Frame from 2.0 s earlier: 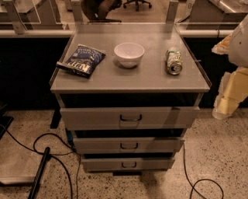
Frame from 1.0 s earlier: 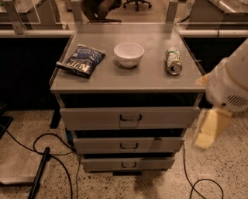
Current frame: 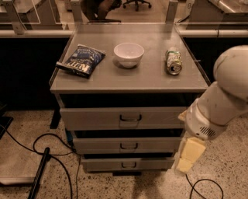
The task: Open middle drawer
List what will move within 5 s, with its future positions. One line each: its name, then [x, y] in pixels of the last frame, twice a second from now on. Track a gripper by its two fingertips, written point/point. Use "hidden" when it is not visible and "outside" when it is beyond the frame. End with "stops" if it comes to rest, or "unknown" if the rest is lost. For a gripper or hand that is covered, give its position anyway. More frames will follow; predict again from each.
robot gripper: [179, 173]/[179, 117] [169, 175]/[172, 125] [163, 179]/[167, 132] [158, 185]/[164, 140] [155, 189]/[162, 145] [148, 182]/[159, 142] [144, 172]/[158, 136] [142, 171]/[157, 136] [138, 170]/[154, 138] [137, 168]/[154, 138] [135, 167]/[152, 138]

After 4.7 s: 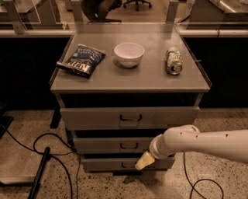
grey drawer with black handle: [128, 136] [128, 136] [128, 136] [128, 136] [128, 136] [128, 136] [128, 140] [128, 144] [129, 147] [129, 150] [129, 158]
robot gripper: [138, 168]/[154, 138] [134, 166]/[150, 138] [130, 163]/[146, 137] [126, 161]/[142, 136] [124, 161]/[139, 137] [123, 163]/[138, 138] [124, 165]/[139, 141] [125, 169]/[140, 145] [129, 174]/[143, 149] [132, 180]/[146, 154] [135, 191]/[149, 163]

